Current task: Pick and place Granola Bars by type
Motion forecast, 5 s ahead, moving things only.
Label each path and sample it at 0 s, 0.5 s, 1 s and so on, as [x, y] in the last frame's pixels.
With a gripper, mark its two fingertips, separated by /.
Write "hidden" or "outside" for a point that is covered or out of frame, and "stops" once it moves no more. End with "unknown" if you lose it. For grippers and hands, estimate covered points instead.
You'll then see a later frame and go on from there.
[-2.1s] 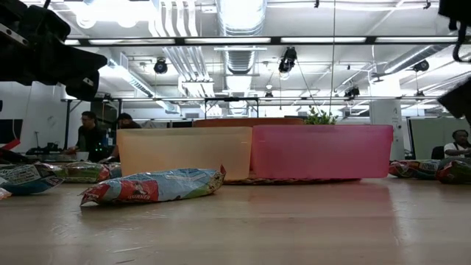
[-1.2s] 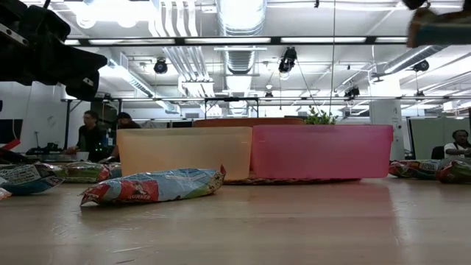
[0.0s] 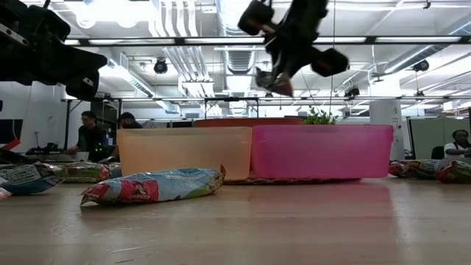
blue and brown granola bar: [274, 82] [261, 93] [247, 104] [249, 104] [254, 102] hidden hidden hidden hidden hidden hidden
robot's right gripper: [274, 90]/[274, 90] [256, 109]/[256, 109] [246, 114]/[246, 114] [257, 114]/[257, 114] [257, 108]/[257, 108] [250, 131]/[250, 131] [253, 149]/[253, 149] [256, 159]/[256, 159] [250, 151]/[260, 152] [239, 105]/[248, 109] [231, 78]/[239, 84]

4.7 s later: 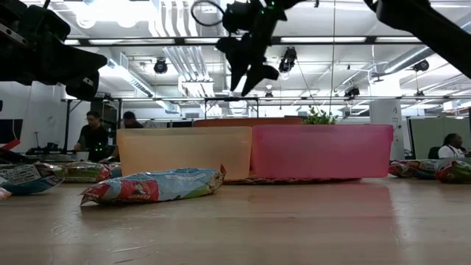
blue granola bar: [440, 169] [440, 169] [440, 169] [440, 169] [440, 169] [440, 169] [440, 169] [440, 167] [441, 149] [438, 107] [426, 63]
robot's right gripper: [232, 90]/[241, 95] [242, 72]/[248, 79] [314, 44]/[316, 63] [390, 66]/[382, 83] [455, 110]/[441, 119] [465, 153]/[456, 152] [469, 172]/[462, 170] outside [469, 153]/[468, 153] [466, 110]/[466, 110] [437, 67]/[437, 67]

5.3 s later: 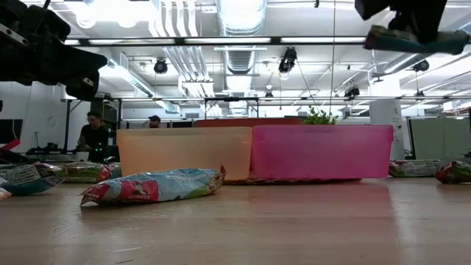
blue granola bar: [416, 40] [392, 29] [335, 29] [274, 38] [255, 67] [233, 76] [217, 83] [203, 92] [197, 108] [198, 130] [201, 154]
robot's right gripper: [428, 47]/[427, 47] [405, 34]/[405, 34] [344, 36]/[344, 36] [276, 43]/[276, 43] [263, 73]/[263, 73] [244, 85]/[244, 85] [223, 89]/[223, 89] [209, 93]/[209, 93] [208, 112]/[208, 112] [211, 138]/[211, 138] [214, 158]/[214, 158]

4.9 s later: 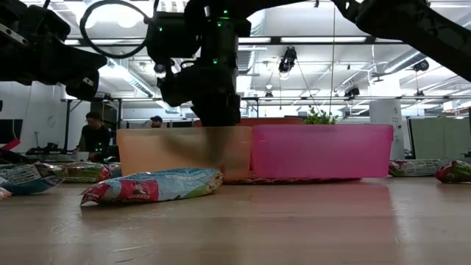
blue granola bar: [202, 152] [196, 167] stops
robot's right gripper: [214, 158]/[214, 158] [213, 158]/[214, 159] [212, 120]/[214, 124] [254, 84]/[253, 92] [311, 81]/[304, 89] [370, 95]/[357, 101] [405, 121]/[387, 121] [423, 135]/[407, 137] [424, 152]/[403, 154] [440, 163]/[417, 164] [444, 169]/[425, 170]

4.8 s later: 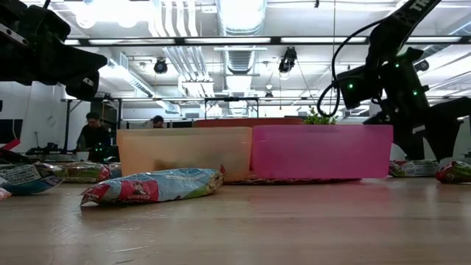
green and white granola bar: [418, 169] [417, 168] [409, 157] [405, 114] [388, 85] [353, 100] [318, 115] [309, 140] [316, 160] [318, 164] [318, 164]
robot's right gripper: [446, 169]/[424, 170] [438, 170]/[429, 171] [420, 158]/[420, 158] [422, 114]/[422, 114] [404, 86]/[404, 86] [355, 90]/[355, 90] [326, 111]/[326, 111] [332, 143]/[332, 143] [332, 161]/[332, 161] [331, 150]/[328, 152] [322, 112]/[319, 116]

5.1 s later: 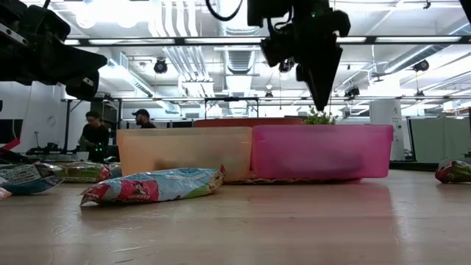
green and red granola bar: [461, 172] [461, 172] [461, 172] [461, 172] [461, 172] [461, 172] [461, 172] [462, 169] [460, 143] [453, 89] [439, 71]
robot's right gripper: [324, 105]/[321, 110] [335, 100]/[333, 106] [389, 107]/[385, 112] [458, 112]/[442, 119] outside outside outside outside outside outside [465, 62]/[465, 62]

